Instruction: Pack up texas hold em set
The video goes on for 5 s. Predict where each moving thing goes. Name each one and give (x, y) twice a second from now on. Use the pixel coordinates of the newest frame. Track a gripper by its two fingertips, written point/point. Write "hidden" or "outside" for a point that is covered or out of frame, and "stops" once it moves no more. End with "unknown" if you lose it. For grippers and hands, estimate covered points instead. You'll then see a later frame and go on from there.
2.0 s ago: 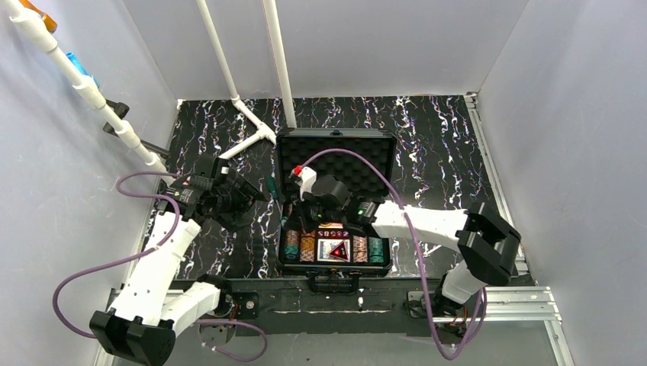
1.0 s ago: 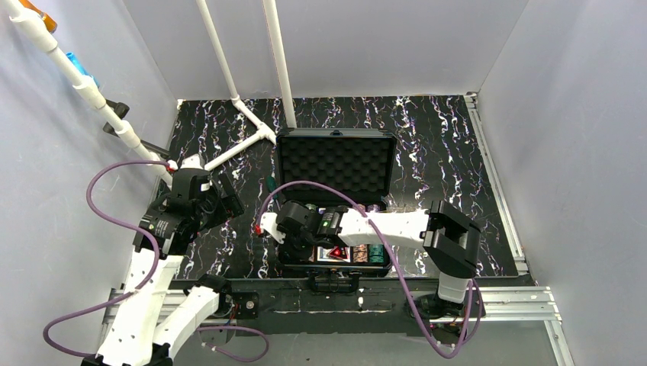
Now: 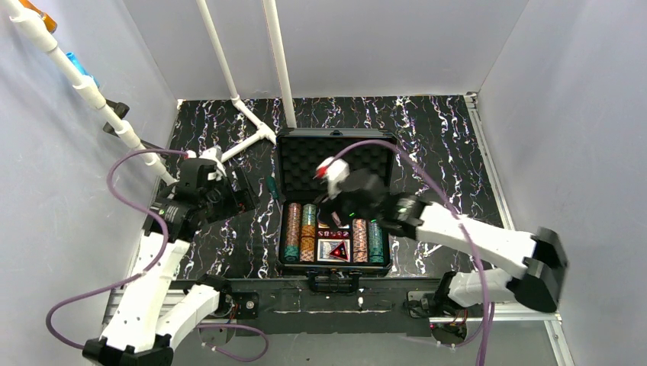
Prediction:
black poker chip case: (335, 203) (335, 203) (335, 203) (335, 203) (335, 203) (335, 203) (335, 203) (335, 203) (335, 208) (335, 223) (335, 232)
left gripper: (255, 206)/(245, 212) (301, 208)/(287, 215) (323, 209)/(306, 213) (314, 205)/(302, 205) (303, 209)/(294, 206) (297, 204)/(287, 202) (288, 154)/(279, 157) (290, 127)/(278, 134) (291, 142)/(279, 150) (289, 180)/(281, 189) (295, 205)/(288, 213)
right gripper: (318, 209)/(331, 222) (403, 191)/(416, 200) (406, 178)/(422, 193) (403, 161)/(413, 183) (389, 154)/(396, 177) (382, 152)/(394, 169) (391, 138)/(405, 149) (390, 130)/(403, 141) (387, 144)/(401, 154) (388, 183)/(400, 193) (379, 215)/(391, 224)

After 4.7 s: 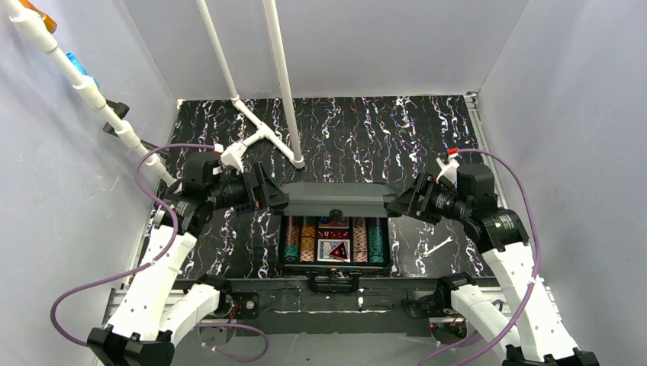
left gripper: (288, 200)/(282, 209) (300, 208)/(291, 215) (312, 216)/(301, 221) (320, 229)/(308, 232) (315, 243)/(305, 246) (312, 245)/(303, 247) stops
right gripper: (387, 204)/(398, 213) (374, 222)/(385, 231) (360, 240)/(372, 249) (344, 262)/(357, 272) (314, 286)/(326, 292) (300, 292)/(309, 294) (297, 294)/(306, 296) (298, 294)/(307, 296) (300, 287)/(308, 289) (300, 284)/(308, 286) (303, 281)/(311, 283)

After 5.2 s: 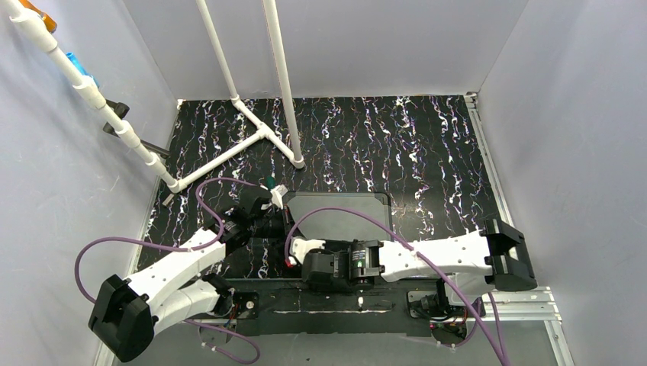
left gripper: (309, 245)/(302, 247) (309, 245)/(302, 247) (309, 245)/(302, 247) (309, 245)/(302, 247) (309, 245)/(302, 247) (308, 245)/(302, 247) (308, 245)/(302, 247) (308, 245)/(302, 247) (308, 245)/(302, 247) (308, 243)/(301, 245) (308, 226)/(296, 230)
right gripper: (305, 279)/(313, 282) (323, 276)/(332, 281) (313, 280)/(322, 284) (300, 284)/(308, 286) (301, 281)/(309, 283) (302, 278)/(310, 281) (300, 278)/(308, 281) (296, 279)/(304, 282) (292, 279)/(300, 282) (301, 273)/(309, 277) (342, 236)/(351, 241)

